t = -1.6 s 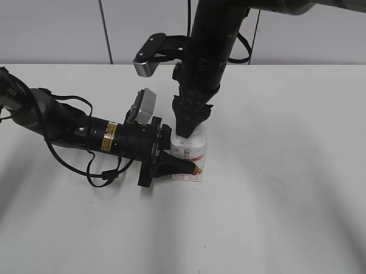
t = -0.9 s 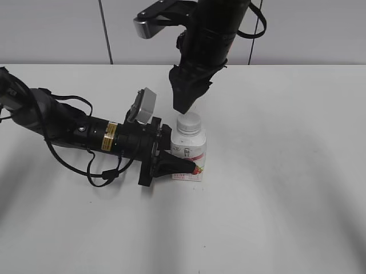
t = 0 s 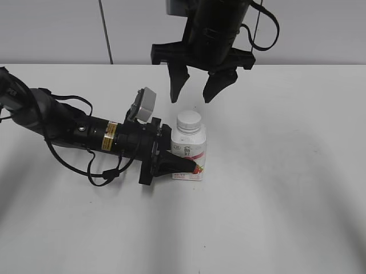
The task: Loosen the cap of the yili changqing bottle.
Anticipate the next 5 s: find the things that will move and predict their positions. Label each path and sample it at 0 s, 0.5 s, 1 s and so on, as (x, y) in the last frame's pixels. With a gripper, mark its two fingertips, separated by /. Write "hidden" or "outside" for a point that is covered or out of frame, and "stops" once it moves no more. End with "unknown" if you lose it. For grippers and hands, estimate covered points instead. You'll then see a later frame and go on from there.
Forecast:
robot's right gripper: (175, 100)/(203, 100) (171, 105)/(200, 106) (169, 113)/(198, 114) (174, 113)/(203, 113) (173, 117)/(202, 118) (173, 121)/(201, 121) (176, 121)/(198, 121) (178, 124)/(197, 118) (182, 127)/(191, 115) (184, 128)/(189, 114) (184, 122)/(189, 107)

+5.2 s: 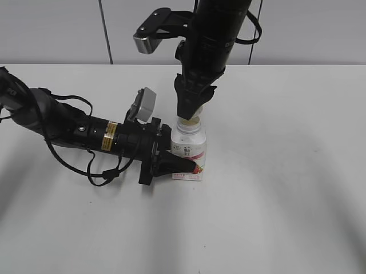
white bottle cap: (191, 108) (223, 91) (286, 83) (316, 122) (321, 135) (320, 135) (317, 138) stops
robot's left gripper: (196, 155)/(195, 168) (196, 155)/(195, 168) (195, 155)/(195, 168) (195, 155)/(195, 168) (195, 154)/(195, 168) (195, 154)/(195, 168) (195, 154)/(195, 168) (195, 154)/(195, 168) (195, 154)/(195, 168) (195, 152)/(195, 170) (197, 137)/(197, 158)
robot's right gripper: (185, 116)/(190, 101) (217, 94)/(230, 86) (278, 86)/(294, 83) (305, 122)/(323, 122) (312, 133)/(330, 133) (311, 135)/(329, 135) (307, 136)/(332, 135) (307, 125)/(332, 126) (308, 119)/(334, 120) stops

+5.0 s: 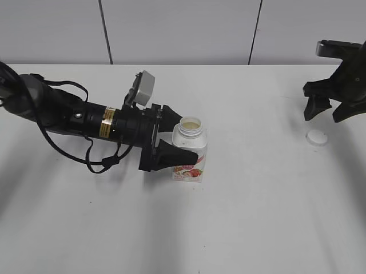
robot's left gripper: (197, 137)/(197, 158) (198, 121)/(198, 142) (195, 75)/(199, 94) (119, 16)/(143, 29) (36, 22)/(69, 27) (27, 68)/(61, 73) (21, 85)/(57, 86) outside/(35, 107) outside outside outside
robot's right gripper: (308, 119)/(333, 119) (308, 118)/(333, 119) (312, 105)/(339, 106) (318, 89)/(345, 90) (324, 86)/(352, 87) (330, 81)/(359, 82) (338, 95)/outside (352, 95)/outside outside outside outside

